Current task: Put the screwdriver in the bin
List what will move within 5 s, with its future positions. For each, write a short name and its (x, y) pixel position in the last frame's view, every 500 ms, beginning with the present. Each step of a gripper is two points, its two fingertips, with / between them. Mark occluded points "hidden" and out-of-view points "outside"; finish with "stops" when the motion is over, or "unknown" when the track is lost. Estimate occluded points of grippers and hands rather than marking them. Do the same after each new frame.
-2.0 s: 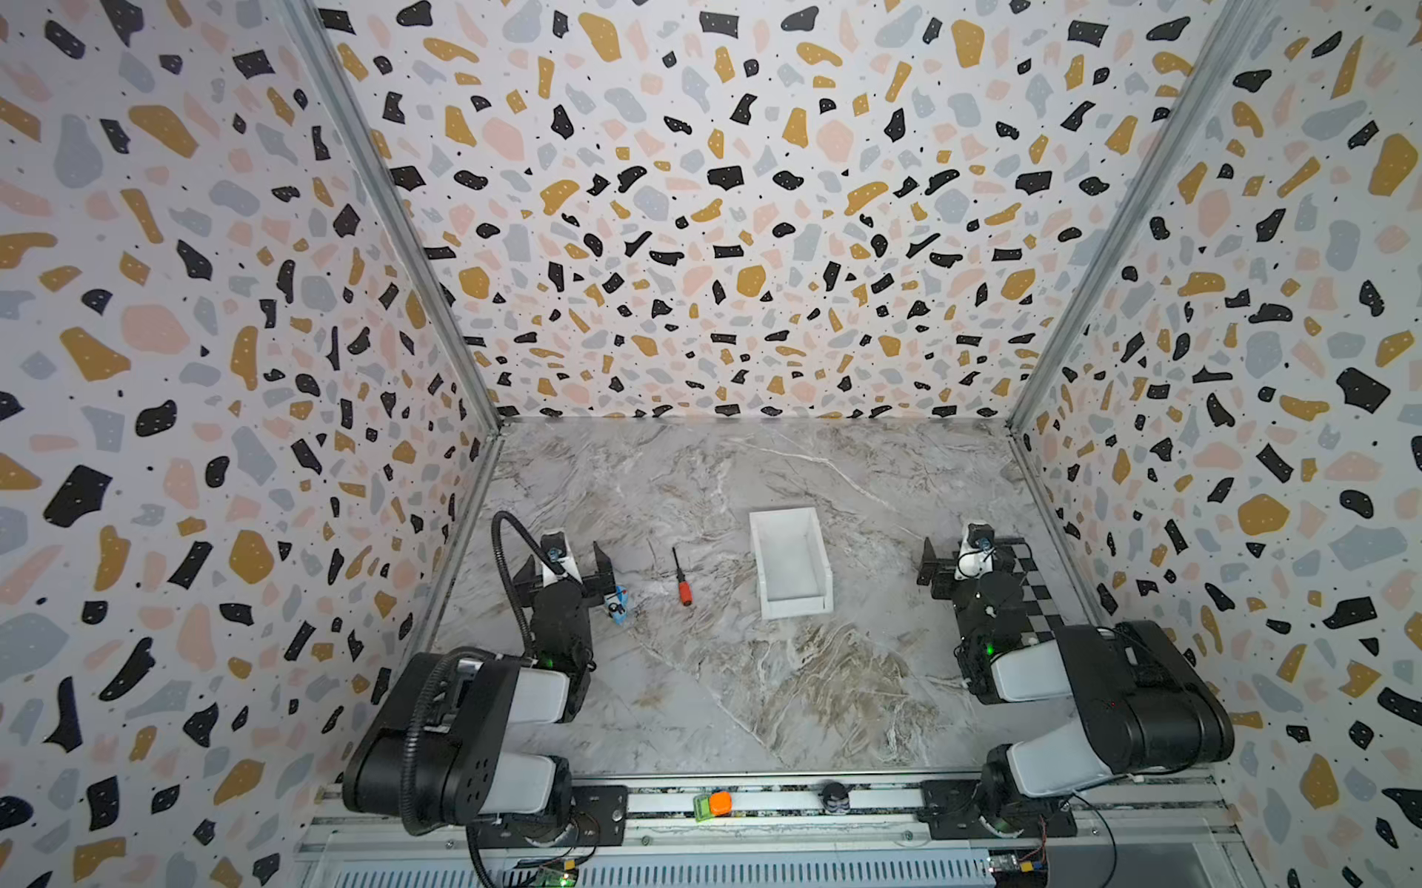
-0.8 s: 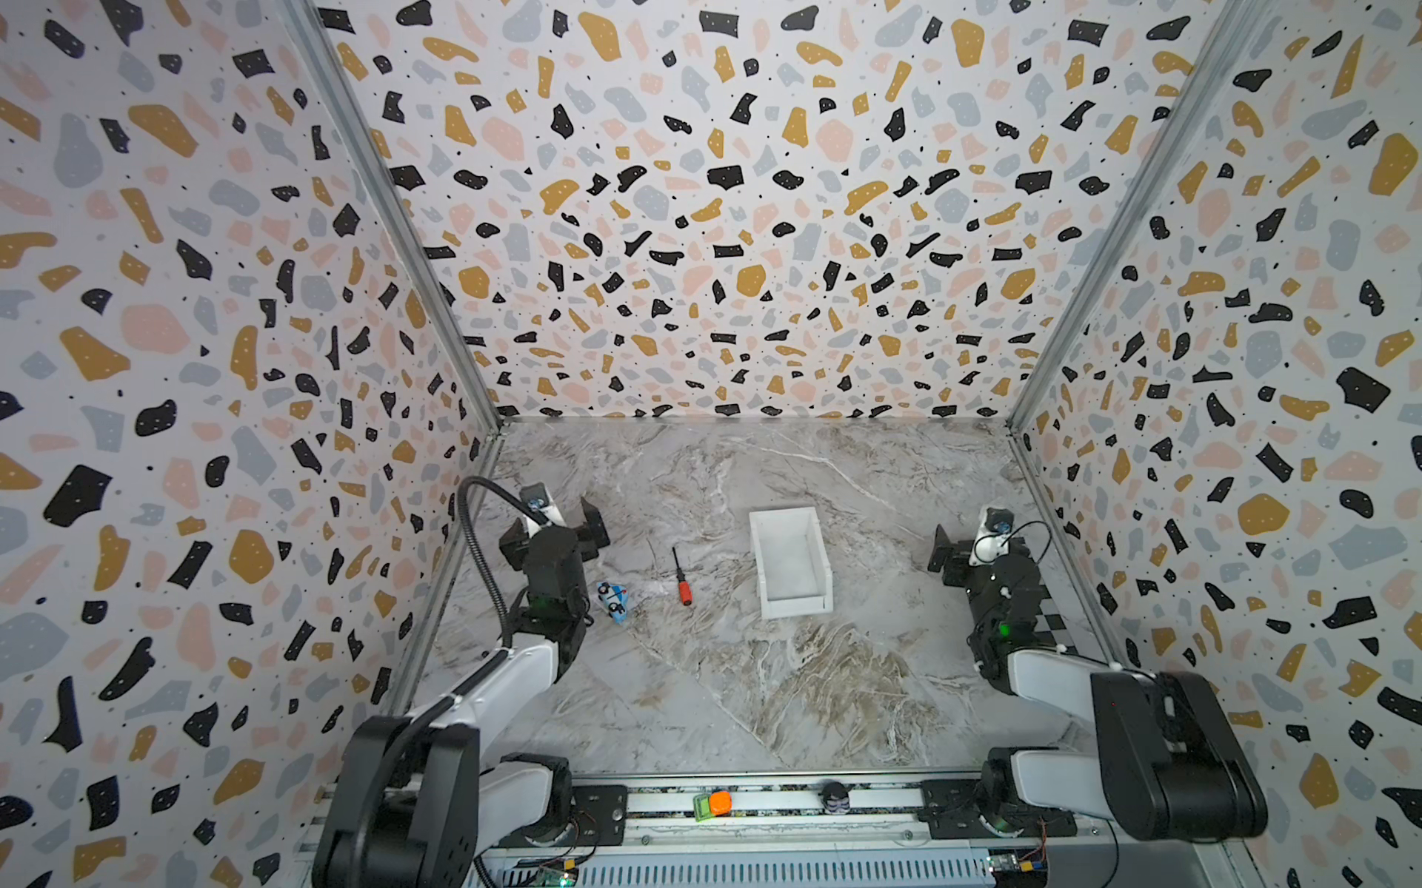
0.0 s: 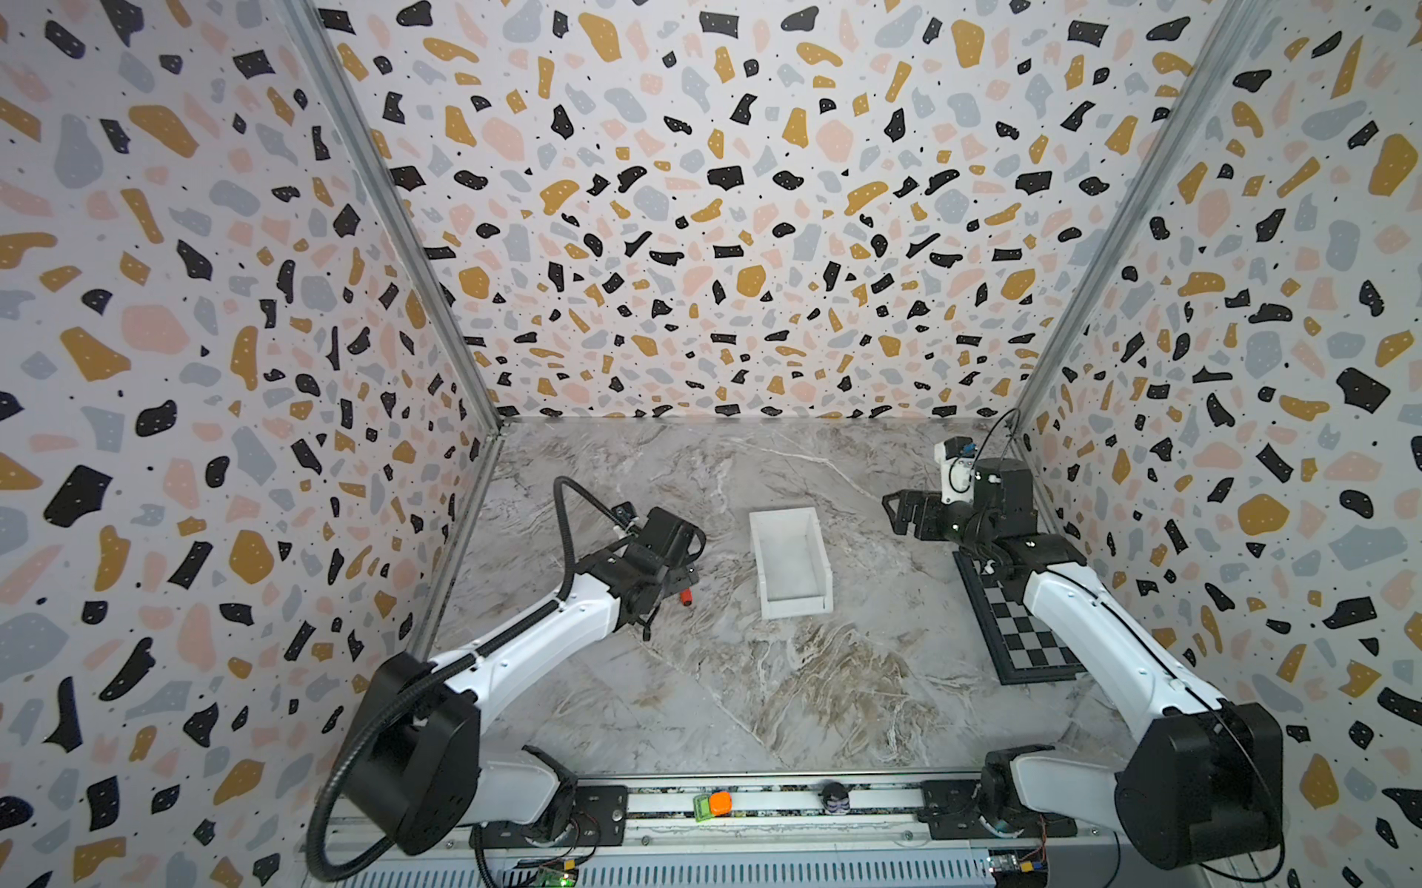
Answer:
robot's left gripper: (634, 584)/(679, 563) (675, 586)/(707, 577) (670, 589)/(690, 585) (675, 594)/(692, 591) (677, 590)/(689, 588) (689, 560)/(699, 559) (783, 556)/(793, 557) (780, 578)/(791, 579) stops
robot's right gripper: (884, 499)/(931, 499) (873, 516)/(917, 516) (875, 526)/(919, 526) (877, 530)/(921, 530) (877, 530)/(922, 530) (877, 532)/(922, 531) (893, 515)/(936, 517) (899, 517)/(942, 519) stops

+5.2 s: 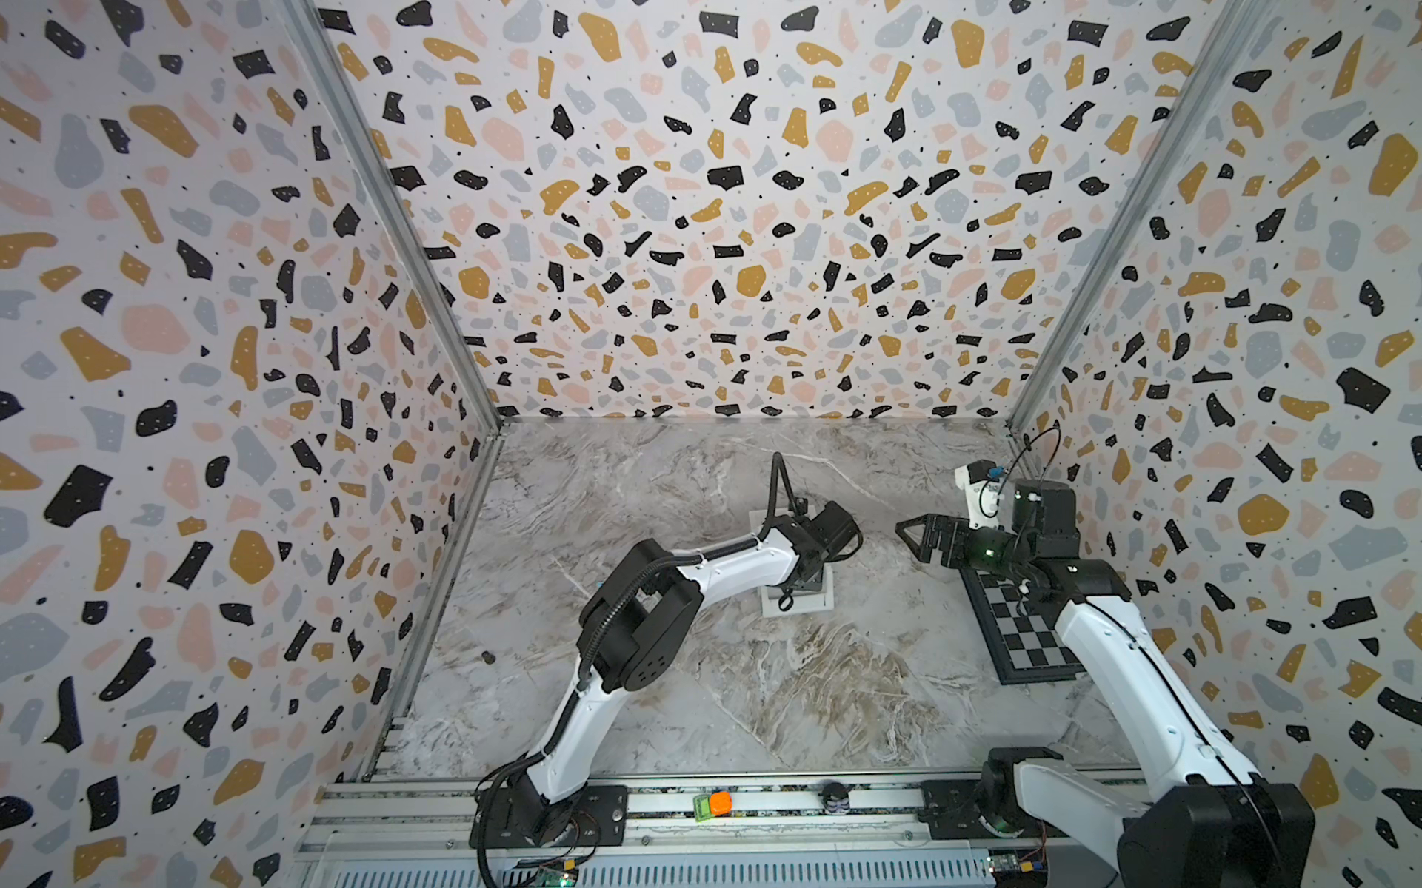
robot's left gripper: (782, 571)/(792, 572) (781, 570)/(791, 571) (780, 571)/(794, 573) (788, 557)/(804, 559) (797, 500)/(818, 502) (707, 454)/(754, 453) (598, 460)/(660, 450) (553, 496)/(617, 487) (528, 536)/(593, 524) (528, 557)/(593, 546) (531, 572)/(594, 560)
robot's right gripper: (897, 527)/(939, 530) (897, 529)/(938, 532) (897, 531)/(938, 533) (897, 530)/(939, 533) (894, 529)/(936, 531) (878, 500)/(925, 497) (856, 476)/(906, 466) (913, 492)/(969, 486) (927, 511)/(983, 504) (947, 529)/(1005, 524) (940, 540)/(995, 537)

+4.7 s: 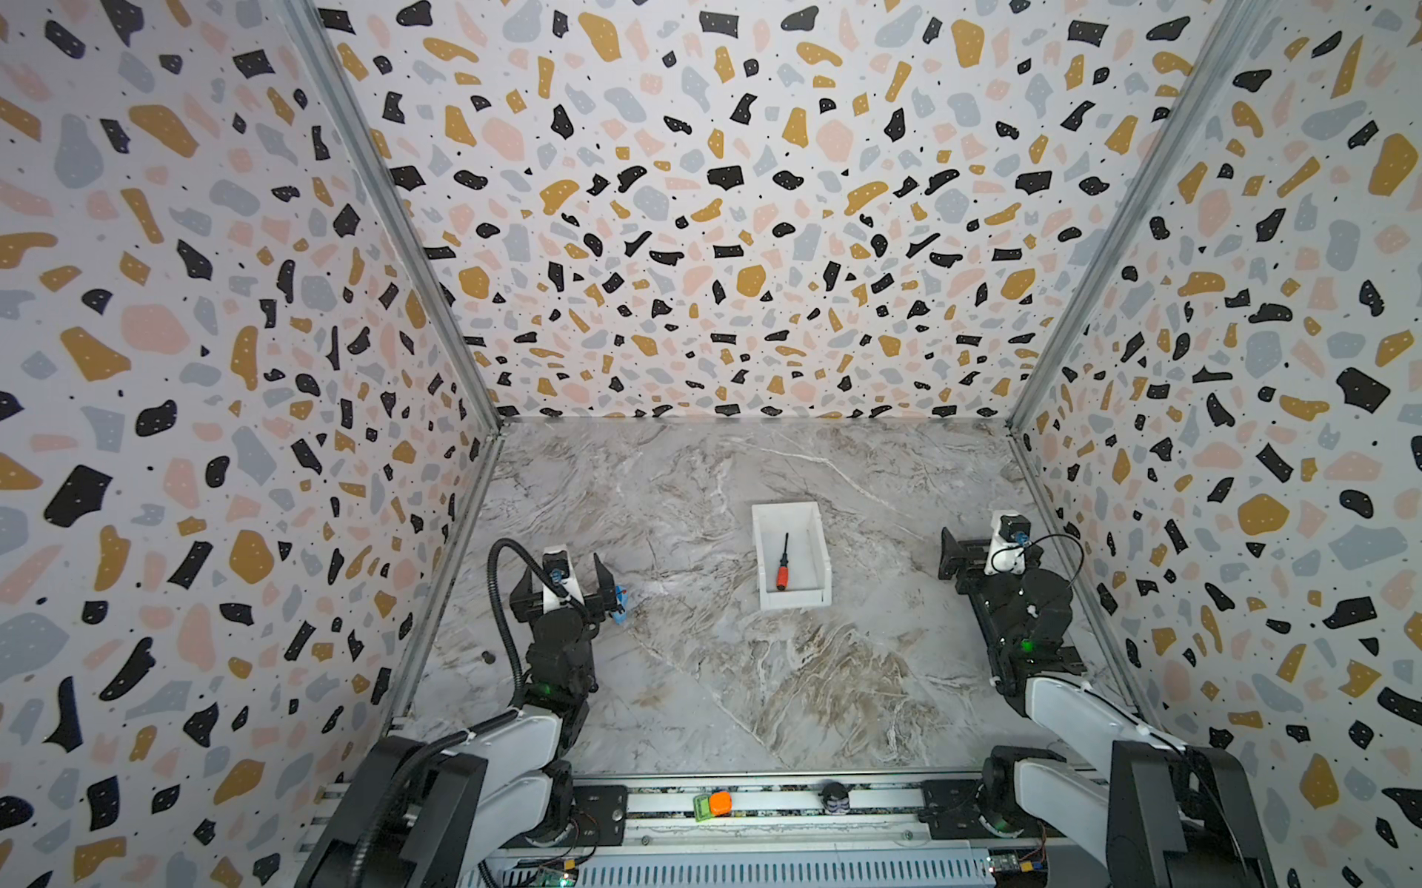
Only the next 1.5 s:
robot's right gripper: (946, 529)/(1003, 525) (932, 542)/(987, 538) (913, 550)/(965, 541) (913, 545)/(965, 536)

